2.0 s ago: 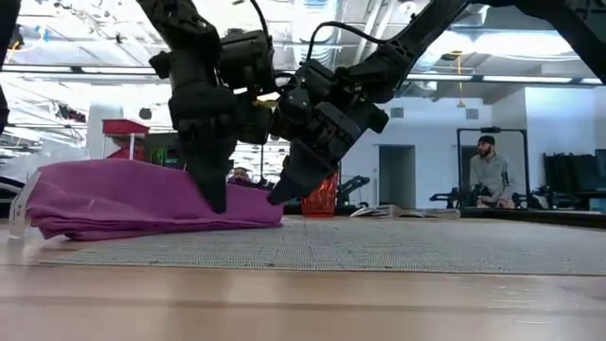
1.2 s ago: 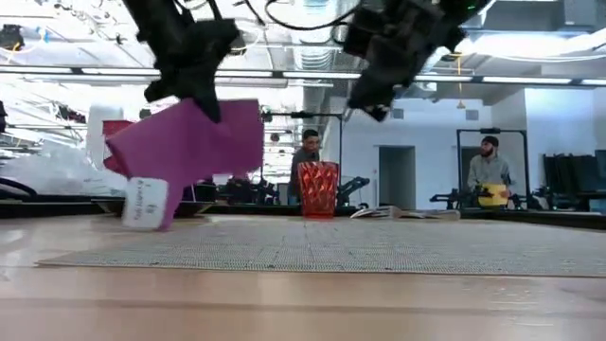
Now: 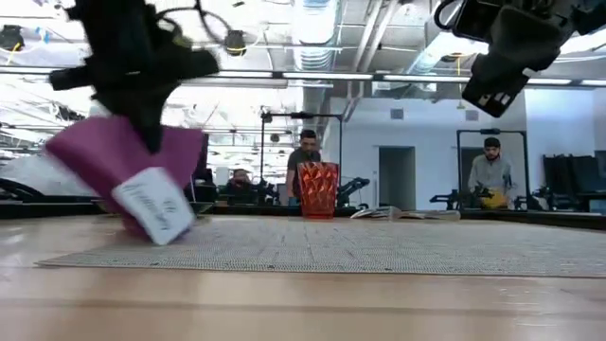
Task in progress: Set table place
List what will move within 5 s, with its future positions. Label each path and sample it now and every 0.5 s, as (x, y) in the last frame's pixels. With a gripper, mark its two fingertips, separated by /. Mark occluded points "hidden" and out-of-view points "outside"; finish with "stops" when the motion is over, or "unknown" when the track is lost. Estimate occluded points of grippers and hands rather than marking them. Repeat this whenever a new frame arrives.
purple cloth napkin with tag: (128, 169) (59, 197) (41, 199) (40, 199) (45, 205) (58, 216) (71, 227) (67, 225) (63, 222) (76, 221) (80, 222)
left gripper: (155, 153)/(149, 148) (69, 192)/(63, 186) (52, 166)/(32, 159) (36, 166)/(18, 159) (19, 194)/(11, 189) (30, 217)/(20, 211) (40, 239)/(28, 233) (70, 232)/(61, 227) (101, 225)/(93, 221) (154, 205)/(147, 200) (93, 203)/(87, 199)
right gripper: (462, 96)/(483, 109) (461, 98)/(483, 110) (461, 98)/(483, 111) (463, 104)/(485, 113) (467, 113)/(488, 116) (471, 117)/(490, 118) (474, 121)/(492, 120) (470, 121)/(488, 120) (466, 121)/(484, 120) (465, 123)/(484, 122) (469, 127)/(488, 125)

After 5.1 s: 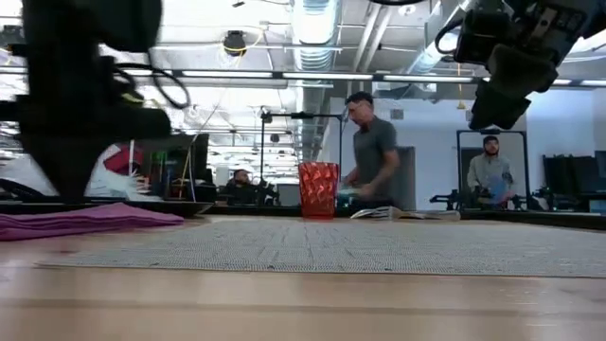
left gripper: (75, 205)/(68, 201) (53, 225)/(44, 222) (91, 205)/(83, 200) (166, 202)/(159, 197) (169, 201)/(183, 197) (147, 199)/(153, 195) (133, 190)/(129, 187) (130, 188)/(125, 185) (126, 195)/(121, 193) (117, 211)/(109, 209) (106, 218)/(97, 215)
right gripper: (470, 128)/(489, 126) (471, 130)/(490, 127) (456, 113)/(478, 116) (333, 120)/(357, 138) (348, 131)/(372, 142) (356, 139)/(381, 146) (356, 142)/(381, 147) (356, 144)/(382, 148) (358, 146)/(383, 149) (361, 146)/(386, 149) (365, 128)/(388, 138)

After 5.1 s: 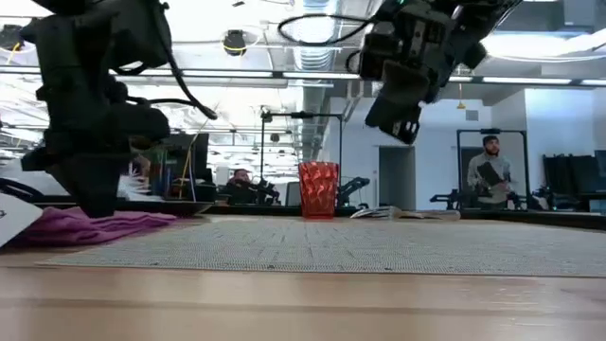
silver fork: (413, 213) (413, 213) (413, 213) (413, 213) (413, 213) (413, 213) (413, 205) (407, 163) (366, 128) (320, 162) (300, 198)
left gripper: (104, 219)/(95, 216) (206, 124)/(199, 120) (282, 112)/(276, 109) (316, 130)/(309, 130) (332, 133)/(324, 133) (337, 137)/(329, 137) (334, 140)/(326, 140) (323, 138)/(315, 138) (288, 115)/(280, 114) (286, 102)/(279, 104) (289, 98)/(283, 101)
right gripper: (365, 123)/(388, 134) (416, 102)/(436, 107) (426, 103)/(449, 97) (414, 133)/(433, 124) (403, 173)/(412, 169) (401, 205)/(406, 201) (396, 209)/(401, 208) (377, 158)/(383, 158) (328, 106)/(335, 114) (292, 125)/(307, 148) (303, 126)/(315, 152)

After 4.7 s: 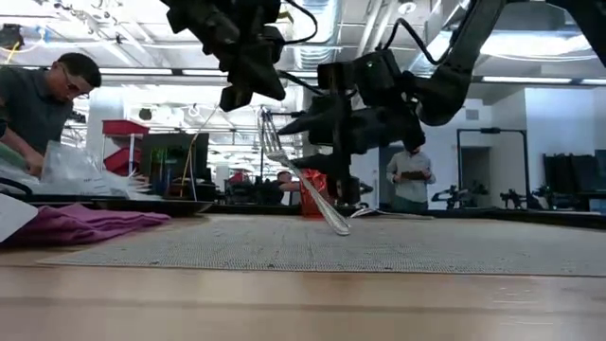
silver fork: (301, 176) (300, 212) (299, 219) (299, 219) (300, 219) (307, 219) (325, 221) stops
grey woven placemat: (348, 244) (348, 244) (348, 244) (348, 244) (348, 244) (351, 245) (363, 246) stops
left gripper: (285, 97)/(278, 99) (292, 99)/(286, 102) (298, 144)/(292, 145) (298, 192)/(292, 192) (285, 198)/(275, 206) (304, 192)/(283, 210) (320, 200)/(294, 214) (327, 193)/(309, 207) (328, 192)/(322, 194) (320, 197)/(312, 201) (325, 186)/(304, 201)
right gripper: (277, 133)/(295, 162) (320, 121)/(328, 146) (364, 140)/(378, 150) (400, 163)/(422, 158) (405, 167)/(427, 161) (411, 170)/(432, 163) (413, 170)/(434, 163) (412, 170)/(434, 163) (411, 171)/(434, 164) (415, 172)/(436, 165) (418, 173)/(438, 166)

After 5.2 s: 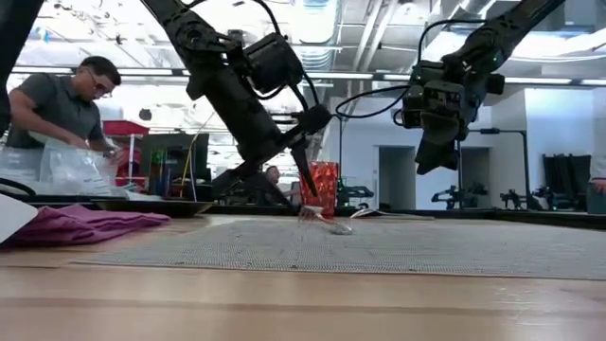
purple cloth napkin with tag: (68, 225) (68, 225) (68, 225) (68, 225) (68, 225) (68, 225) (70, 225) (78, 225) (88, 227) (98, 228) (109, 227)
silver fork: (325, 221) (325, 221) (334, 222) (339, 219) (298, 193) (141, 152) (73, 199) (80, 207) (104, 210) (128, 212) (157, 212)
left gripper: (316, 197)/(292, 207) (315, 203)/(288, 207) (334, 208)/(313, 224) (337, 200)/(327, 211) (321, 175)/(314, 174) (203, 152)/(197, 149) (127, 205)/(120, 203) (129, 213)/(119, 211) (149, 215)/(125, 211) (168, 217)/(131, 211) (209, 199)/(177, 194)
right gripper: (419, 173)/(438, 167) (419, 173)/(438, 167) (418, 172)/(438, 166) (400, 168)/(423, 168) (400, 168)/(424, 169) (407, 172)/(429, 170) (407, 173)/(429, 171) (411, 176)/(432, 171) (410, 173)/(431, 171) (408, 170)/(430, 171) (396, 132)/(419, 138)

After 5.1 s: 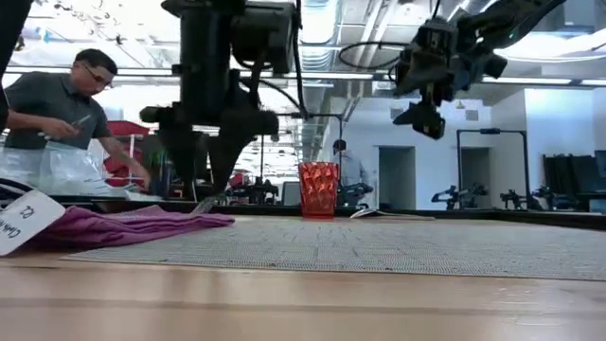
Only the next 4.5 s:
left gripper: (219, 194)/(187, 189) (280, 158)/(253, 167) (332, 90)/(290, 126) (345, 38)/(321, 62) (349, 0)/(344, 6) (349, 0)/(345, 6) (350, 0)/(346, 6) (348, 0)/(340, 8) (304, 36)/(282, 65) (213, 180)/(197, 178)
right gripper: (393, 122)/(417, 130) (389, 104)/(393, 136) (383, 107)/(386, 136) (337, 135)/(356, 156) (286, 164)/(322, 178) (257, 172)/(301, 187) (228, 179)/(279, 197) (294, 178)/(328, 177) (408, 165)/(438, 166) (458, 141)/(487, 134)

